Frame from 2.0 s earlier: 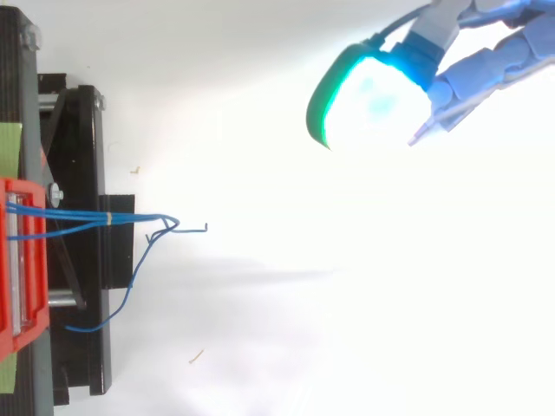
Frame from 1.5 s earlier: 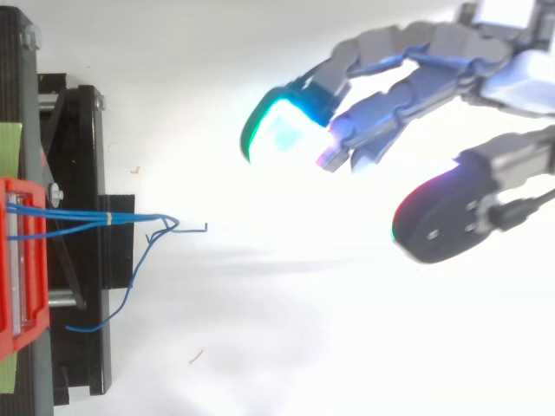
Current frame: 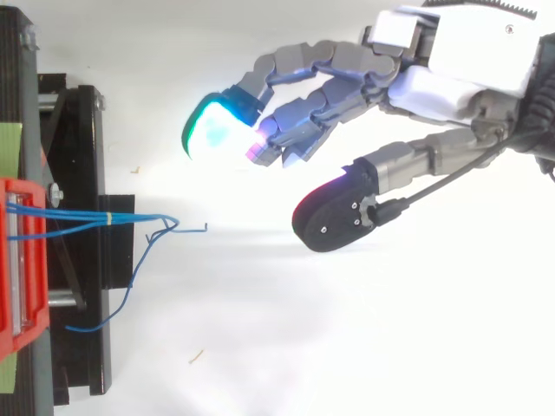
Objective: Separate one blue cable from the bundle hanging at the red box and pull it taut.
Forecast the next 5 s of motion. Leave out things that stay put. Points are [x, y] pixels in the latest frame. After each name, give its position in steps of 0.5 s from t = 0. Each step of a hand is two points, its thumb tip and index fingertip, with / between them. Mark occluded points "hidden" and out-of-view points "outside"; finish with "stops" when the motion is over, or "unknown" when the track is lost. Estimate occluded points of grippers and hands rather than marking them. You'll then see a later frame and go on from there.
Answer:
blue cable bundle: [109, 224] [109, 224] [109, 224] [109, 224] [109, 224] [109, 227] [111, 232] [117, 231] [127, 230] [133, 227] [132, 222]
five-fingered robot hand: [290, 234]/[199, 168] [263, 232]/[181, 172] [236, 230]/[164, 177] [207, 231]/[142, 184] [173, 242]/[104, 203] [163, 278]/[88, 241] [165, 294]/[93, 266] [159, 288]/[96, 266] [158, 293]/[100, 271] [151, 281]/[106, 271] [146, 255]/[114, 264]

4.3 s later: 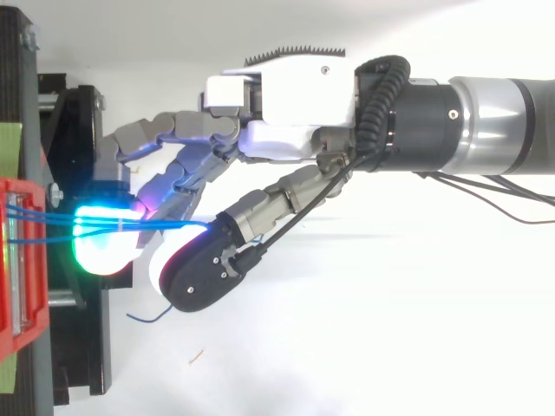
blue cable bundle: [134, 229] [132, 224] [132, 219] [135, 202] [136, 197] [134, 206] [137, 214] [149, 219] [151, 215] [159, 214] [160, 213]
five-fingered robot hand: [158, 296]/[103, 274] [141, 259]/[110, 268] [154, 248]/[121, 259] [149, 227]/[125, 235] [141, 210]/[127, 226] [130, 212]/[122, 236] [129, 230]/[123, 246] [146, 244]/[141, 252] [153, 247]/[146, 242] [163, 257]/[145, 237] [160, 251]/[146, 235]

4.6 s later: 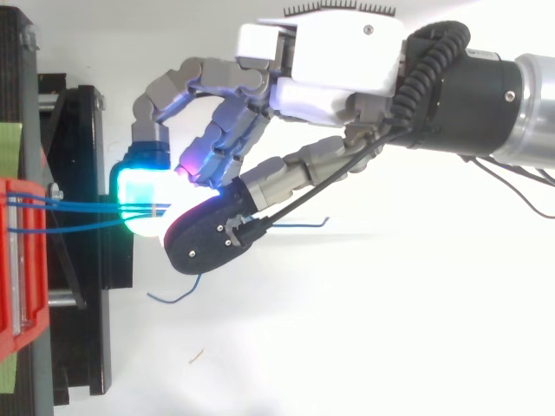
blue cable bundle: [161, 214] [160, 213] [159, 212] [159, 211] [161, 209] [161, 227] [163, 231] [167, 212] [167, 211] [167, 214] [166, 220]
five-fingered robot hand: [165, 259]/[145, 236] [159, 249]/[146, 235] [153, 240]/[147, 234] [150, 235]/[148, 233] [147, 233]/[143, 233] [161, 258]/[141, 235] [167, 265]/[143, 240] [162, 248]/[144, 240] [149, 236]/[141, 239] [152, 249]/[140, 244] [157, 275]/[141, 254]

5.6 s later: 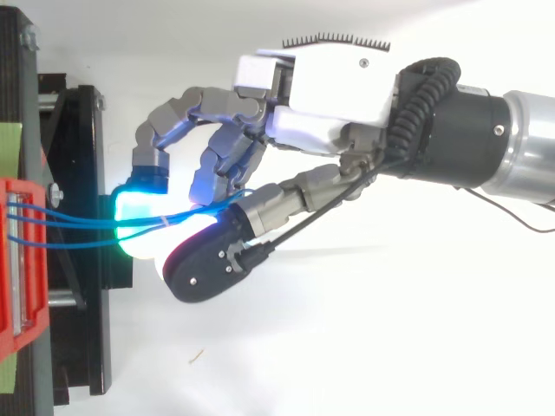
five-fingered robot hand: [163, 287]/[142, 258] [155, 272]/[145, 259] [147, 257]/[147, 259] [139, 242]/[149, 259] [136, 231]/[150, 262] [142, 244]/[150, 264] [153, 267]/[150, 264] [164, 290]/[151, 264] [160, 284]/[151, 264] [143, 243]/[159, 265] [146, 243]/[158, 264]

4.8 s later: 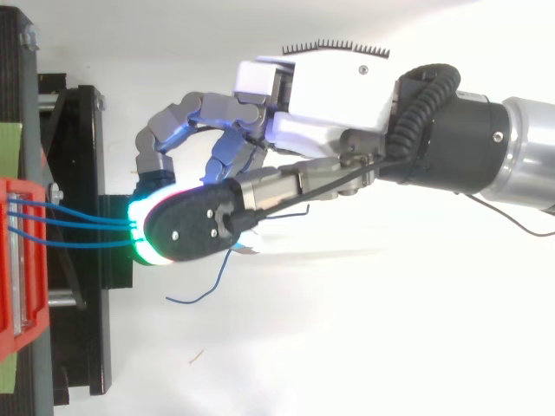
five-fingered robot hand: [143, 235]/[159, 264] [149, 254]/[157, 262] [156, 273]/[156, 260] [150, 271]/[155, 260] [148, 264]/[156, 262] [149, 271]/[158, 263] [150, 272]/[159, 263] [151, 274]/[160, 263] [153, 276]/[163, 262] [159, 283]/[169, 261] [169, 299]/[165, 264]

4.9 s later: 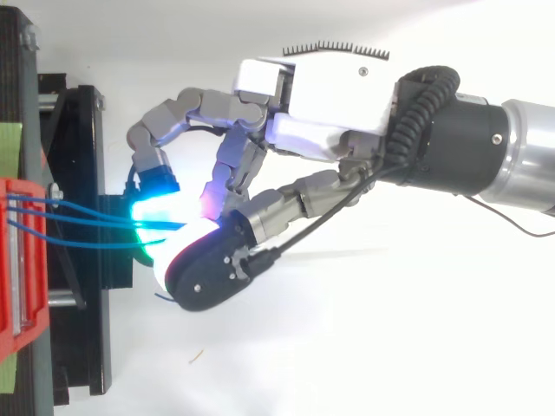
five-fingered robot hand: [165, 294]/[166, 263] [184, 322]/[160, 265] [146, 257]/[159, 266] [149, 268]/[160, 266] [152, 277]/[161, 266] [156, 283]/[162, 266] [168, 302]/[161, 266] [184, 318]/[157, 267] [161, 287]/[152, 267] [163, 287]/[156, 266] [154, 259]/[158, 264]

